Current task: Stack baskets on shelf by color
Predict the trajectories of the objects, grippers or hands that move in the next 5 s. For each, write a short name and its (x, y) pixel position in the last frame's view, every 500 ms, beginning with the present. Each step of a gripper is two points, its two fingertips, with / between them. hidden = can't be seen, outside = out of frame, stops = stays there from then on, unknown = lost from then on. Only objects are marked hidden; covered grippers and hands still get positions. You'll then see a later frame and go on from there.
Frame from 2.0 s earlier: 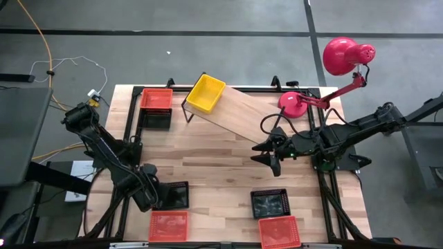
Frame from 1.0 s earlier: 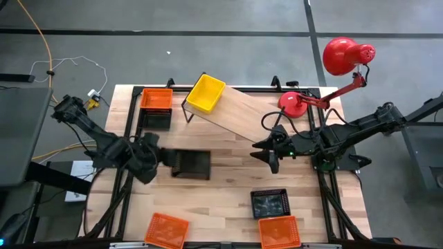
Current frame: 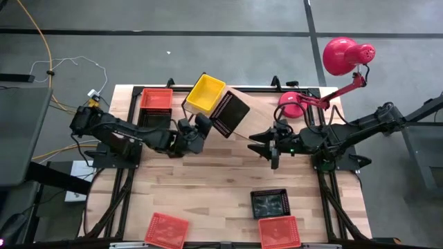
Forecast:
robot's left gripper: (213, 121)/(213, 121) (216, 122)/(216, 122) (215, 119)/(215, 119) (214, 119)/(215, 117) (218, 119)/(221, 115) (217, 115)/(220, 114) (184, 119)/(184, 119) (181, 129)/(181, 129) stops
robot's right gripper: (248, 146)/(249, 138) (248, 144)/(249, 137) (248, 144)/(249, 136) (248, 144)/(249, 136) (248, 144)/(249, 136) (248, 141)/(249, 134) (246, 118)/(248, 115) (256, 120)/(256, 119) (249, 113)/(249, 113) (255, 109)/(255, 109) (269, 152)/(269, 152)

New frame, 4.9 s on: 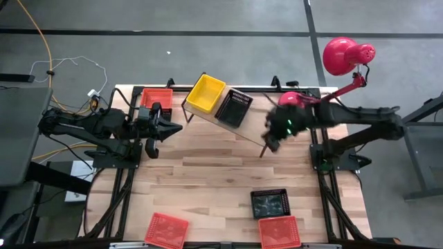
black plastic basket: (270, 204) (270, 204) (270, 204) (269, 202) (268, 197) (260, 176) (243, 131) (236, 111) (236, 109) stops
robot's right gripper: (262, 139)/(262, 139) (290, 188)/(290, 188) (286, 197)/(292, 196) (282, 198)/(288, 197) (283, 197)/(284, 196) (270, 169)/(270, 169) (255, 106)/(255, 106) (242, 88)/(242, 88) stops

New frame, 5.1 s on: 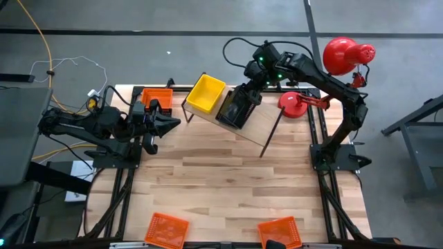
robot's right gripper: (244, 90)/(244, 90) (243, 93)/(245, 88) (250, 96)/(253, 91) (248, 91)/(248, 91) (242, 91)/(242, 91) (244, 94)/(244, 94) (252, 116)/(252, 116) (250, 116)/(250, 116) (251, 109)/(251, 109) (263, 123)/(263, 123) (257, 143)/(257, 143)

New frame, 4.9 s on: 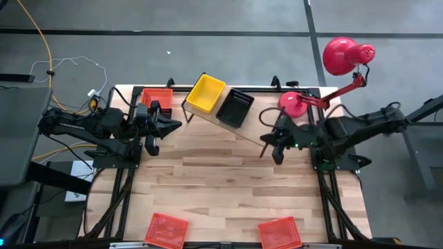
black plastic basket: (155, 119) (155, 119) (155, 119) (155, 119) (153, 125) (149, 134) (161, 158) (211, 120) (219, 112) (228, 105) (232, 104)
robot's left gripper: (182, 124)/(182, 124) (180, 121)/(181, 122) (159, 134)/(165, 139) (164, 126)/(170, 133) (165, 127)/(169, 132) (165, 135)/(165, 135) (169, 165)/(169, 165) (204, 142)/(204, 142) (223, 114)/(223, 114) (225, 121)/(225, 121) (222, 121)/(222, 121)

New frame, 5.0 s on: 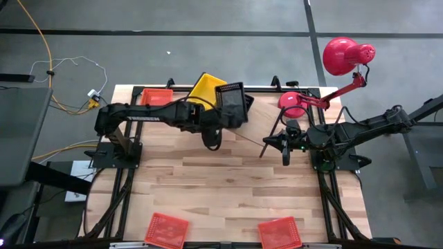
robot's left gripper: (222, 121)/(222, 121) (227, 123)/(225, 123) (230, 120)/(225, 122) (227, 113)/(223, 116) (218, 102)/(216, 107) (204, 120)/(204, 120) (205, 138)/(205, 138) (205, 138)/(205, 138) (205, 140)/(205, 140) (205, 144)/(205, 144) (205, 144)/(205, 144)
robot's right gripper: (263, 140)/(263, 140) (263, 139)/(263, 139) (263, 139)/(263, 139) (263, 139)/(263, 139) (262, 134)/(262, 134) (257, 122)/(257, 122) (253, 119)/(253, 119) (245, 123)/(245, 123) (237, 124)/(237, 124) (236, 118)/(236, 118) (228, 122)/(228, 122)

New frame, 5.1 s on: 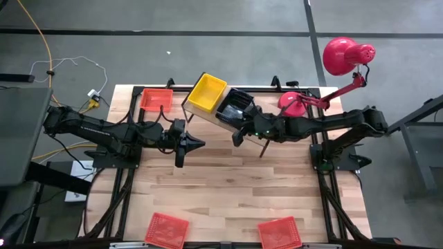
red-orange plastic basket: (279, 234) (279, 234) (279, 234) (279, 234) (279, 234) (279, 234) (279, 234) (281, 234) (267, 215) (260, 141) (262, 126)
robot's left gripper: (205, 144)/(205, 144) (205, 144)/(205, 144) (193, 131)/(193, 131) (184, 124)/(184, 124) (185, 125)/(185, 125) (185, 123)/(185, 123) stops
robot's right gripper: (229, 119)/(229, 119) (230, 120)/(230, 120) (235, 121)/(235, 121) (241, 132)/(241, 132) (254, 171)/(255, 168) (297, 218)/(302, 214) (292, 228)/(299, 224) (295, 228)/(298, 226) (276, 199)/(276, 199) (271, 125)/(271, 125) (270, 110)/(270, 110)

